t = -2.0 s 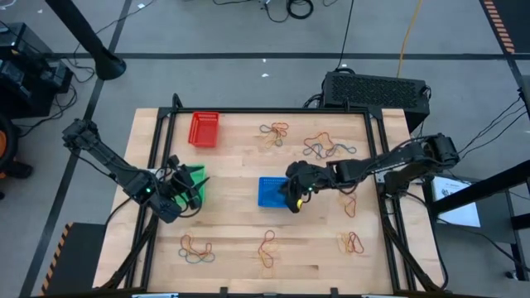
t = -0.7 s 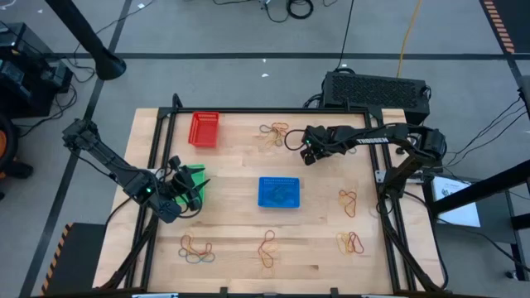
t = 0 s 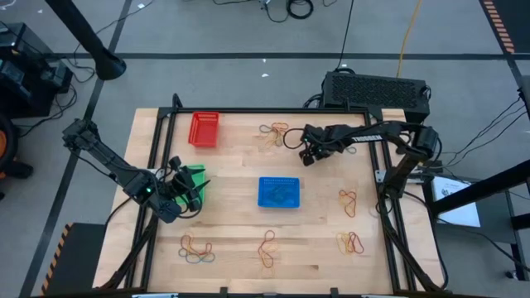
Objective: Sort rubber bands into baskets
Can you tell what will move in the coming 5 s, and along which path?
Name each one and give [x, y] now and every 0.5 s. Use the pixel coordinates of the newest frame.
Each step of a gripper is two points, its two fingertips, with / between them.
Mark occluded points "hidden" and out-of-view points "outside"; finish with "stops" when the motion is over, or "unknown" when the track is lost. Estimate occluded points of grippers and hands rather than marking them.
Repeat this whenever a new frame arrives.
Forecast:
gray rubber band: hidden hidden [292, 153] [280, 191] hidden hidden hidden [279, 195] hidden hidden hidden
robot's left gripper: [206, 170]/[210, 180] [206, 170]/[210, 180] [206, 170]/[211, 180] [225, 196]/[225, 208] [230, 178]/[232, 190] [212, 171]/[212, 183] stops
robot's right gripper: [319, 154]/[320, 153] [317, 143]/[317, 143] [297, 154]/[297, 154] [283, 187]/[283, 187] [281, 191]/[281, 191] [277, 192]/[277, 192] [276, 193]/[278, 189] [260, 172]/[262, 168] [229, 218]/[229, 213] [206, 249]/[205, 244] [210, 258]/[209, 254]

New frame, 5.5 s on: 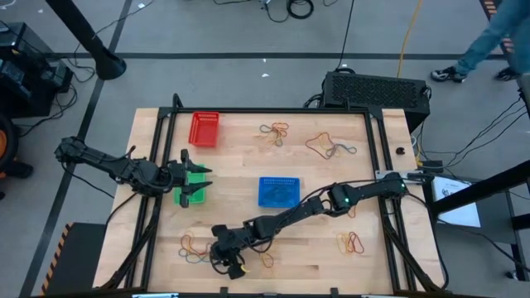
gray rubber band: [197, 256] [197, 256] hidden hidden hidden hidden hidden hidden hidden hidden [280, 193]
red rubber band: [195, 246] [195, 246] [200, 244] [204, 243] [213, 240] stops
yellow rubber band: [195, 248] [195, 248] [200, 245] [205, 242] [215, 234] [219, 232] stops
robot's right gripper: [213, 263]/[211, 258] [213, 262]/[211, 257] [213, 257]/[213, 257] [207, 247]/[207, 247] [213, 226]/[213, 226] [255, 194]/[255, 194] [279, 189]/[279, 189] [278, 178]/[278, 178] [279, 186]/[279, 186] [283, 197]/[283, 197] [279, 194]/[279, 190]

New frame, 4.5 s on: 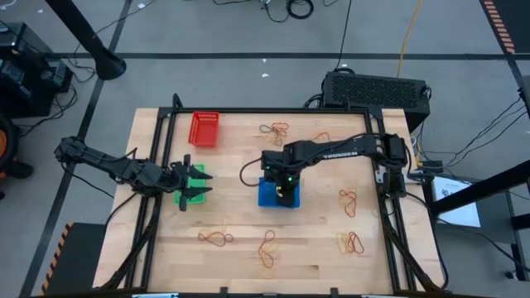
gray rubber band: [272, 135] [272, 135] hidden hidden [272, 135] [272, 135] [272, 134] hidden [272, 147] hidden [276, 191]
robot's right gripper: [283, 197]/[283, 197] [279, 194]/[279, 190] [262, 153]/[263, 150] [275, 141]/[277, 139] [275, 146]/[276, 144] [278, 150]/[279, 148] [276, 139]/[276, 139] [275, 120]/[275, 120] [271, 142]/[271, 142] [275, 190]/[275, 190] [282, 192]/[282, 192]

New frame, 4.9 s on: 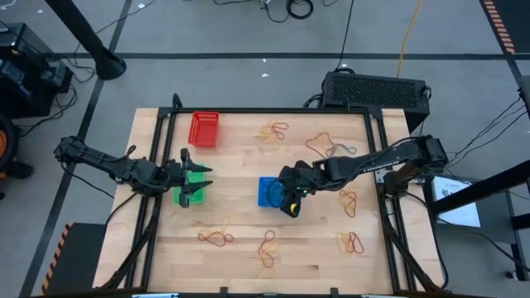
gray rubber band: [340, 150] [340, 150] [340, 150] [340, 150] [340, 150] [335, 148] [322, 144] [308, 141] hidden hidden hidden
robot's right gripper: [281, 193]/[281, 193] [275, 191]/[276, 190] [285, 188]/[287, 184] [322, 162]/[324, 158] [343, 148]/[346, 145] [345, 152]/[347, 149] [342, 135]/[342, 135] [323, 129]/[323, 129] [285, 167]/[285, 167] [274, 194]/[274, 194] [275, 190]/[275, 190]

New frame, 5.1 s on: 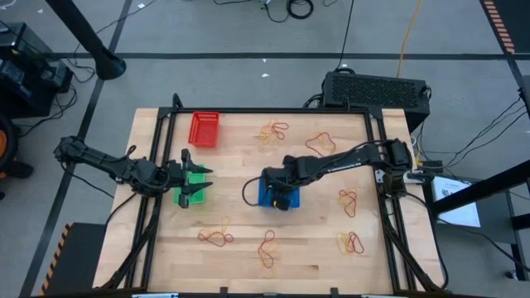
red rubber band: [215, 239] [215, 239] [215, 239] [215, 239] [215, 239] [215, 239] [215, 239] [225, 241] [223, 226] [211, 204] hidden
robot's left gripper: [213, 171]/[213, 183] [213, 171]/[213, 183] [216, 190]/[213, 201] [229, 215]/[228, 225] [230, 236]/[231, 246] [228, 230]/[228, 241] [225, 233]/[225, 241] [234, 243]/[234, 243] [235, 228]/[235, 229] [205, 188]/[205, 188] [188, 177]/[188, 177]
robot's right gripper: [279, 186]/[279, 186] [282, 188]/[282, 187] [283, 199]/[285, 193] [276, 218]/[275, 213] [291, 232]/[290, 226] [287, 242]/[286, 235] [284, 239]/[283, 232] [284, 239]/[283, 232] [284, 239]/[284, 232] [282, 237]/[282, 230] [268, 219]/[268, 213]

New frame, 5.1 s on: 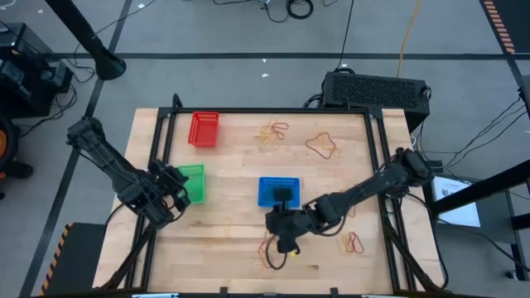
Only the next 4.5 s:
red rubber band: [354, 243] [354, 243] [354, 243] [354, 243] hidden hidden hidden hidden hidden [304, 237]
robot's left gripper: [188, 178]/[188, 178] [188, 178]/[188, 178] [187, 176]/[190, 181] [206, 190]/[208, 197] [232, 231]/[231, 239] [231, 245]/[228, 253] [234, 244]/[230, 252] [234, 244]/[231, 251] [234, 244]/[231, 251] [243, 244]/[240, 252]
robot's right gripper: [266, 221]/[266, 215] [267, 231]/[266, 225] [269, 231]/[268, 225] [283, 226]/[283, 220] [329, 228]/[332, 223] [351, 245]/[352, 239] [356, 240]/[356, 234] [357, 237]/[357, 236] [363, 235]/[363, 235] [322, 224]/[323, 224]

